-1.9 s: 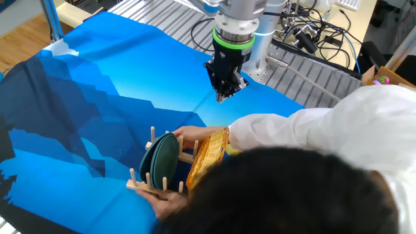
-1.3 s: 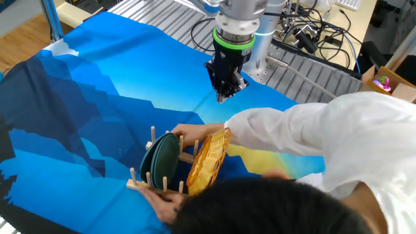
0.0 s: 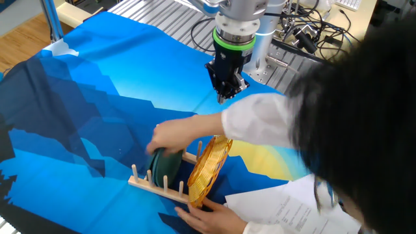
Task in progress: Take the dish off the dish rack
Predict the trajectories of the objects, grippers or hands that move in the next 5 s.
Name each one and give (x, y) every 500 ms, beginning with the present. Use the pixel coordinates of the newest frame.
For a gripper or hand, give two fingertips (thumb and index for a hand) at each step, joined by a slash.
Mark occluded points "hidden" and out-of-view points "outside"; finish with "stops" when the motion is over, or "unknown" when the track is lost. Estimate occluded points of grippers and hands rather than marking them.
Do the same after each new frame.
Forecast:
yellow wicker dish: (211, 169) (211, 169) (211, 169) (211, 169) (206, 166) (214, 174) (187, 182) (167, 189) (164, 190) (150, 192) (140, 184)
stack of green plates: (166, 159) (164, 151) (165, 154) (167, 160) (167, 161) (172, 162) (173, 156) (177, 158) (179, 159) (177, 166) (176, 171)
wooden dish rack: (173, 168) (173, 168) (173, 168) (173, 168) (173, 170) (178, 171) (176, 172) (174, 174) (174, 174) (170, 181) (167, 183)
hand on the left: (203, 200)/(188, 205) (203, 200)/(186, 204) (203, 200)/(184, 203) (190, 206)/(172, 207) (161, 198)/(159, 207) (205, 207)/(186, 215) (211, 200)/(190, 201) (197, 205)/(181, 205) (198, 209)/(176, 209) (216, 189)/(208, 196) (209, 196)/(200, 203)
hand on the right: (165, 155)/(148, 152) (170, 139)/(156, 138) (171, 144)/(154, 138) (177, 149)/(160, 134) (170, 140)/(157, 140) (170, 139)/(157, 142) (192, 142)/(181, 134) (203, 154)/(194, 143) (208, 166)/(197, 149) (212, 181)/(202, 174) (204, 187)/(195, 181)

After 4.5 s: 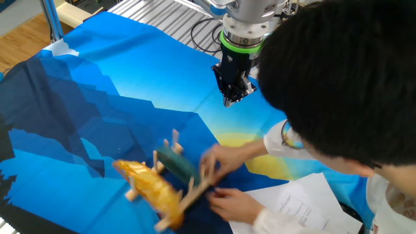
yellow wicker dish: (150, 192) (140, 184) (131, 176) (124, 170) (126, 168) (130, 163) (132, 161) (134, 161) (137, 160) stops
stack of green plates: (177, 166) (176, 171) (174, 175) (172, 179) (174, 179) (178, 178) (179, 178) (179, 177) stops
wooden dish rack: (170, 181) (167, 183) (164, 184) (162, 185) (163, 184) (167, 182) (169, 180) stops
hand on the left: (216, 189)/(208, 196) (209, 196)/(200, 203) (203, 203)/(192, 211) (198, 208)/(186, 216) (198, 208)/(186, 217) (198, 209)/(185, 217) (199, 207)/(186, 216) (199, 206)/(186, 214) (199, 204)/(186, 213) (189, 209)/(175, 216) (172, 217)/(155, 223)
hand on the right: (212, 181)/(202, 174) (204, 187)/(195, 181) (196, 194)/(188, 188) (189, 199)/(183, 194) (190, 199)/(184, 194) (191, 199)/(185, 193) (193, 199)/(186, 194) (197, 192)/(193, 185) (205, 180)/(204, 168) (197, 166)/(194, 156) (181, 146)/(173, 141)
gripper: (230, 104)/(230, 104) (230, 104)/(230, 104) (230, 104)/(230, 104) (230, 104)/(230, 104) (229, 105)/(229, 105) (228, 105)/(228, 105) (228, 105)/(228, 105) (228, 105)/(228, 105) (228, 105)/(228, 105) (228, 105)/(228, 105) (219, 104)/(219, 104)

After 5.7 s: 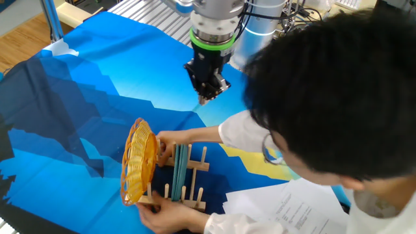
yellow wicker dish: (139, 162) (140, 164) (141, 168) (142, 165) (137, 165) (135, 153) (140, 145) (143, 147) stops
stack of green plates: (180, 172) (182, 172) (183, 174) (184, 172) (181, 170) (179, 155) (180, 152) (180, 166) (180, 176) stops
wooden dish rack: (168, 177) (170, 177) (171, 176) (171, 177) (169, 174) (168, 162) (170, 159) (172, 171) (173, 180) stops
hand on the left: (153, 192)/(138, 204) (157, 194)/(141, 205) (157, 194)/(144, 206) (157, 193)/(144, 204) (155, 190)/(143, 203) (170, 183)/(155, 192) (198, 185)/(181, 192) (224, 198)/(201, 210) (246, 209)/(218, 224) outside outside
hand on the right: (161, 164)/(156, 141) (162, 162)/(157, 140) (161, 161)/(155, 143) (162, 163)/(158, 143) (175, 161)/(167, 139) (212, 161)/(198, 150) (220, 167)/(213, 164) (246, 178)/(241, 168) (268, 187)/(263, 172) outside outside
gripper: (205, 102)/(205, 102) (196, 105)/(196, 105) (190, 105)/(190, 105) (187, 105)/(187, 105) (187, 105)/(187, 105) (187, 105)/(187, 105) (181, 106)/(181, 106) (176, 107)/(176, 107) (170, 107)/(170, 107) (164, 107)/(162, 105) (159, 113)/(148, 105)

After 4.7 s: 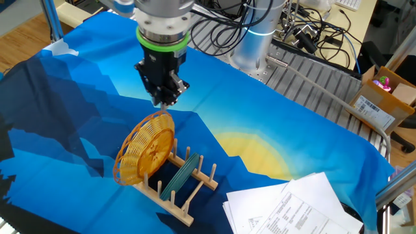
yellow wicker dish: (144, 149) (144, 149) (144, 149) (144, 149) (144, 145) (143, 132) (143, 119) (134, 96) (122, 90) (109, 89) (99, 88)
stack of green plates: (180, 176) (180, 176) (180, 176) (180, 176) (180, 176) (175, 172) (172, 169) stops
wooden dish rack: (173, 180) (173, 180) (173, 180) (173, 180) (172, 180) (169, 176) (167, 173) stops
gripper: (161, 108)/(157, 104) (157, 115)/(145, 107) (146, 128)/(134, 119) (145, 129)/(138, 124) (142, 123)/(140, 122) (140, 107)/(138, 106) (141, 94)/(139, 93) (142, 75)/(141, 74) (130, 67)/(129, 66) (117, 69)/(116, 69) (110, 71)/(109, 70)

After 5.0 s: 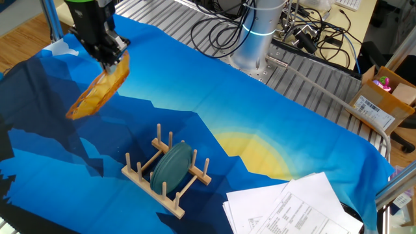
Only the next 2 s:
yellow wicker dish: (99, 88) (111, 111) (121, 130) stops
gripper: (111, 71)/(110, 70) (111, 71)/(107, 70) (117, 75)/(99, 65) (122, 75)/(94, 61) (124, 76)/(96, 62)

